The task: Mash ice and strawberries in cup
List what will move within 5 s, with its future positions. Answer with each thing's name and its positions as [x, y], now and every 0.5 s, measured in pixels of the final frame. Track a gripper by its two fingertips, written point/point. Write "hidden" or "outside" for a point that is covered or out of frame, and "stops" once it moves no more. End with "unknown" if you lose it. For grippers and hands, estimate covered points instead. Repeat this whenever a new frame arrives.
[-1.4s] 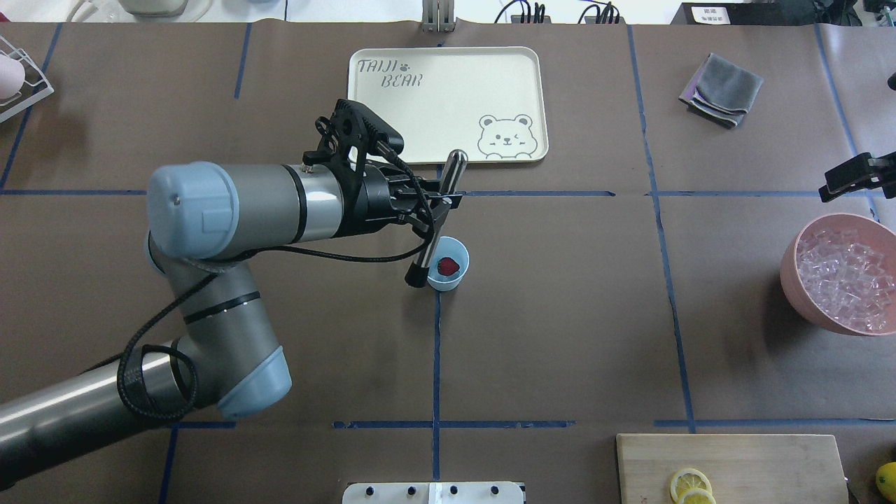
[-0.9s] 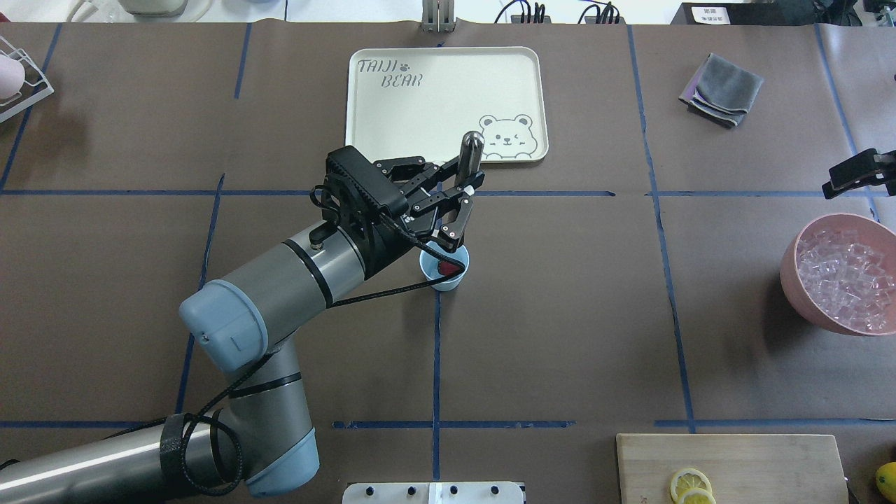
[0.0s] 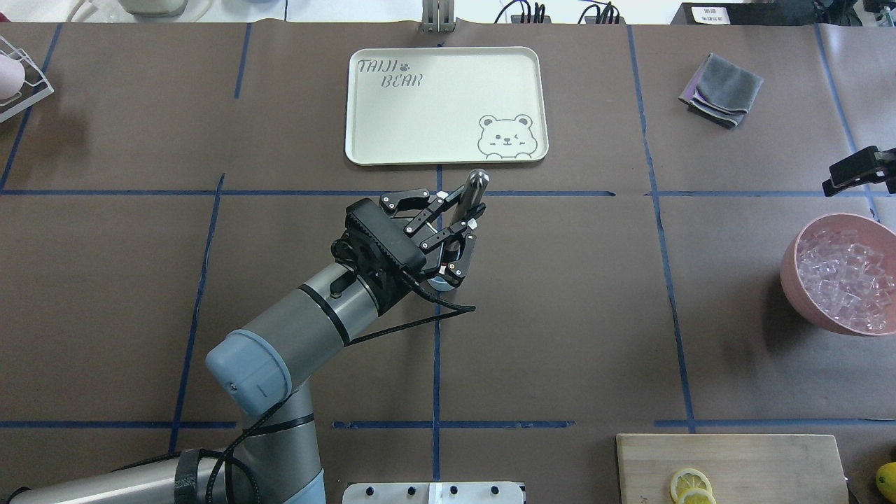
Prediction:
steel muddler with black tip: [463, 224] [462, 231] [460, 237] [463, 231] [459, 201] [432, 185] [255, 148] [105, 133] hidden hidden hidden
robot's left gripper: [466, 198]/[481, 213] [463, 211]/[477, 224] [462, 218]/[476, 231] [475, 209]/[489, 223] [468, 173]/[485, 187] [372, 140]/[388, 151] [252, 123]/[267, 131] [102, 110]/[119, 116] outside/[18, 182] outside outside/[11, 259]
robot's right gripper: [828, 190]/[888, 187] [828, 190]/[888, 187] [828, 191]/[888, 187] [828, 191]/[888, 188] [829, 192]/[889, 188] [859, 184]/outside outside outside stops

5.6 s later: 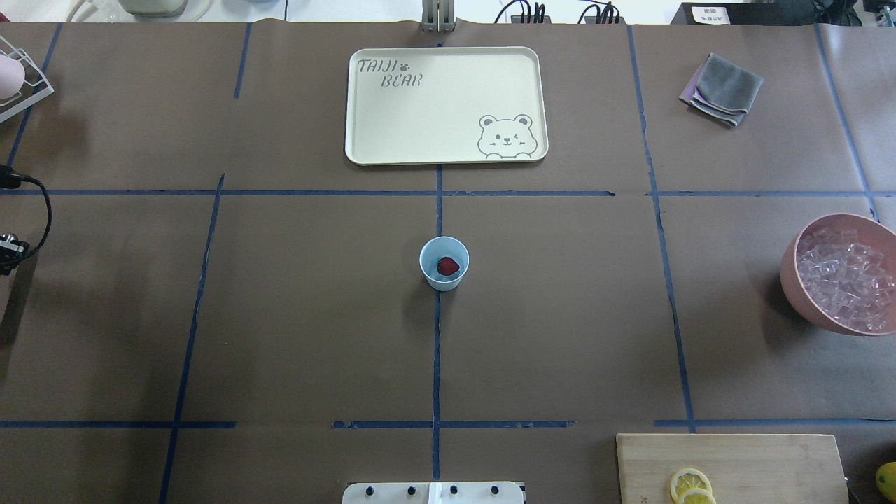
robot's left gripper: outside/[12, 273] outside/[12, 274] outside/[15, 273] outside/[26, 269] outside/[38, 251] outside outside outside outside outside outside

